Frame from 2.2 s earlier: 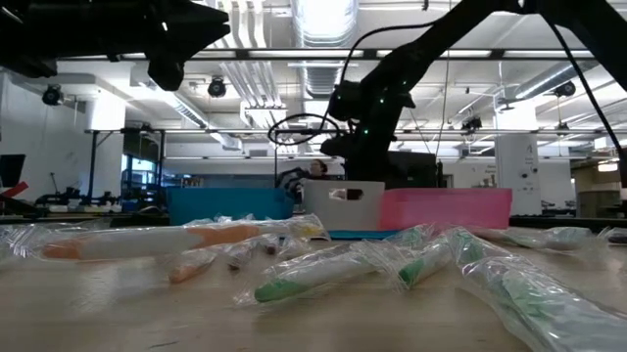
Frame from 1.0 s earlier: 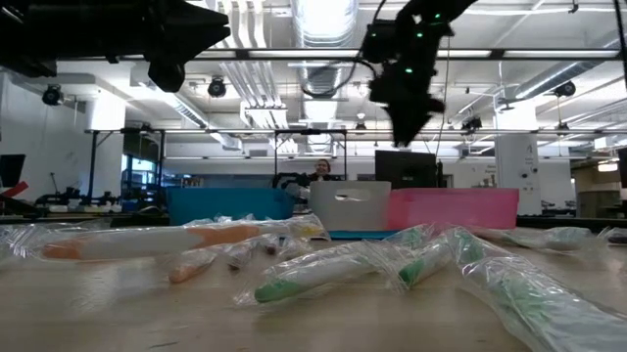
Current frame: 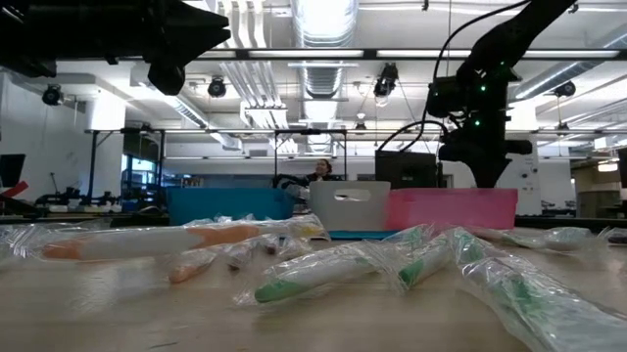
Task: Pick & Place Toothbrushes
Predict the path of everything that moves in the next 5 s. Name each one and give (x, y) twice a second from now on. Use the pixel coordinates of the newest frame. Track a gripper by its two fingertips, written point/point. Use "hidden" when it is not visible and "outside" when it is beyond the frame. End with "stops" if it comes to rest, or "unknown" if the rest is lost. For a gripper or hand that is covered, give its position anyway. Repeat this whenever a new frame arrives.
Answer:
pink plastic bin: (451, 211) (442, 211) (436, 211) stops
gray plastic bin: (350, 207) (341, 207) (335, 207) stops
robot's left gripper: (229, 34)/(227, 23) (229, 35)/(227, 25) (229, 37)/(227, 26) (229, 38)/(227, 27) (232, 83)/(233, 77) (191, 93)/(192, 87) (210, 115)/(211, 112) (270, 104)/(274, 97) (350, 128)/(355, 111) (332, 140)/(343, 118) (307, 200)/(336, 187)
robot's right gripper: (484, 197)/(484, 197) (475, 197)/(476, 197) (473, 198)/(473, 198) (468, 189)/(468, 189) (468, 141)/(468, 141) (456, 127)/(456, 127) (449, 114)/(449, 114) (452, 100)/(452, 100) (451, 100)/(451, 100) (456, 105)/(456, 105) (456, 105)/(455, 105)

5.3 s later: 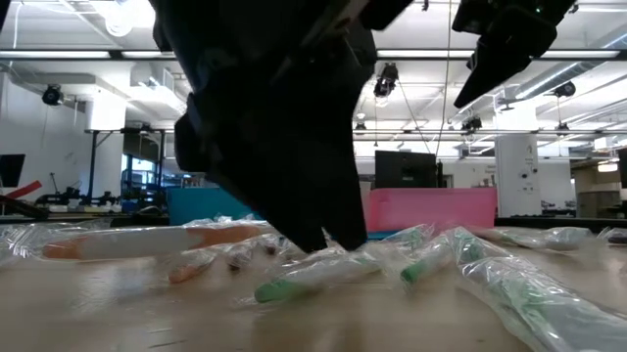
wrapped green toothbrush: (341, 266) (347, 263) (362, 204) (324, 76) (270, 37) (245, 82) (235, 150) hidden hidden hidden hidden
wrapped green toothbrush: (431, 258) (436, 258) (452, 260) (462, 262) stops
wrapped green toothbrush: (539, 298) (543, 298) (563, 297) (579, 295) stops
robot's left gripper: (308, 239)/(340, 232) (312, 272)/(342, 273) (351, 225)/(356, 225) (286, 61)/(288, 60) (261, 32)/(264, 32) (244, 87)/(247, 87) (233, 152)/(236, 151) (221, 190)/(224, 190) (215, 206)/(219, 205) (217, 204)/(230, 202) (207, 160)/(220, 153)
robot's right gripper: (457, 107)/(457, 107) (460, 113)/(459, 113) (461, 117)/(461, 117) (463, 117)/(463, 117) (463, 118)/(463, 118) (463, 119)/(463, 119) (465, 123)/(465, 123) stops

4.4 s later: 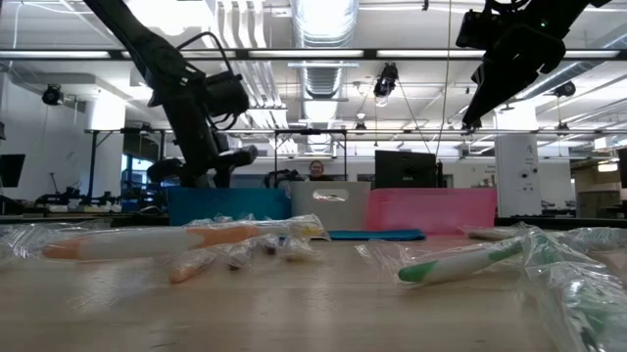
robot's left gripper: (215, 205)/(226, 203) (208, 172)/(222, 167) (170, 112)/(181, 95) outside outside outside outside outside outside outside outside

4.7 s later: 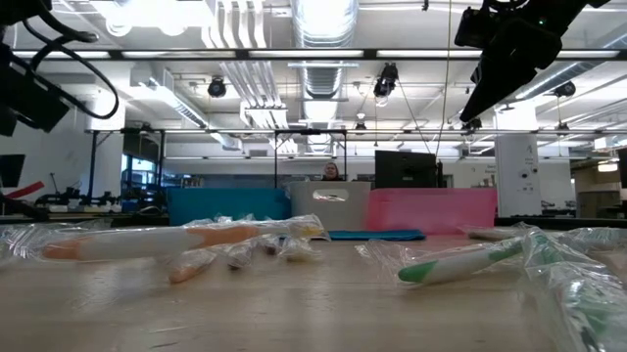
wrapped orange toothbrush: hidden hidden hidden hidden hidden hidden (330, 46) (358, 38) (363, 39) (363, 41) (359, 61)
robot's left gripper: outside outside outside outside (133, 126)/(133, 126) (245, 57)/(245, 57) (326, 9)/(326, 9) (349, 3)/(349, 3) outside outside (268, 73)/(277, 68)
robot's right gripper: (463, 121)/(463, 121) (464, 123)/(464, 123) (463, 123)/(463, 123) (463, 123)/(463, 123) (464, 123)/(464, 123) (448, 121)/(448, 122) (406, 72)/(405, 74) (373, 40)/(368, 51) (345, 50)/(345, 59) (347, 64)/(347, 64) (357, 88)/(357, 88)

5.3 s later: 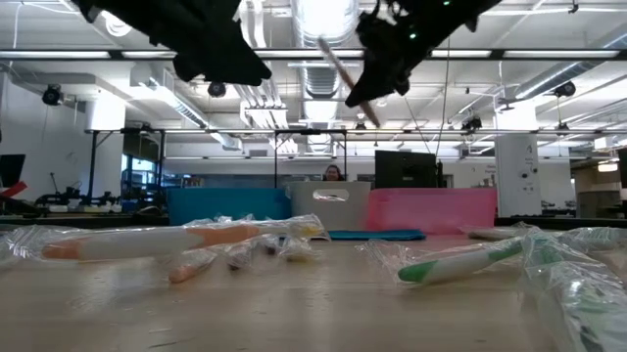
wrapped orange toothbrush: (350, 83) (334, 130) (324, 166) (321, 179) (318, 190) stops
robot's left gripper: (258, 82)/(267, 76) (257, 86)/(265, 78) (249, 60)/(255, 50) (248, 56)/(253, 45) (247, 57)/(252, 48) (242, 74)/(246, 67) (240, 80)/(243, 74) (232, 92)/(235, 85) (215, 95)/(220, 87) (129, 165)/(133, 165) (80, 177)/(30, 183)
robot's right gripper: (348, 104)/(348, 105) (338, 154)/(339, 155) (327, 182)/(328, 182) (335, 193)/(337, 194) (331, 185)/(338, 188) (360, 130)/(366, 134) (409, 91)/(410, 93) (427, 118)/(427, 119) (433, 152)/(433, 152) (437, 134)/(437, 134) (430, 99)/(430, 99)

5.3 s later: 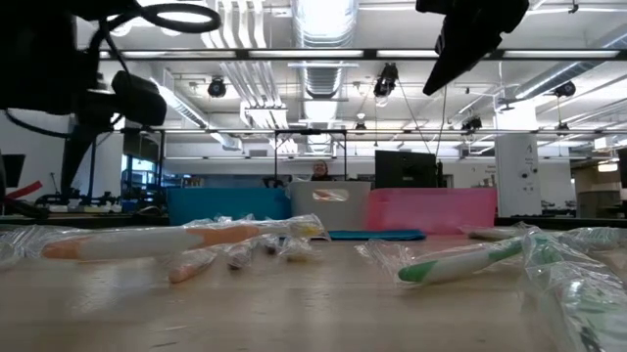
wrapped black toothbrush: (34, 238) (33, 238) (31, 239) (36, 221) (67, 127) (251, 83) (353, 45) (366, 35) (371, 27) stops
robot's left gripper: (63, 187)/(4, 189) (67, 205)/(10, 205) (50, 241)/outside (30, 243)/(25, 243) (65, 161)/(65, 162) (234, 88)/(234, 88) (345, 43)/(345, 43) (350, 43)/(350, 43) (357, 22)/(357, 22) stops
robot's right gripper: (426, 94)/(426, 94) (429, 98)/(429, 99) (429, 98)/(429, 98) (429, 98)/(429, 99) (429, 99)/(429, 99) (444, 117)/(444, 117) (440, 133)/(440, 133) (404, 82)/(404, 84) (392, 46)/(390, 61) (373, 37)/(374, 51) (359, 52)/(360, 57)

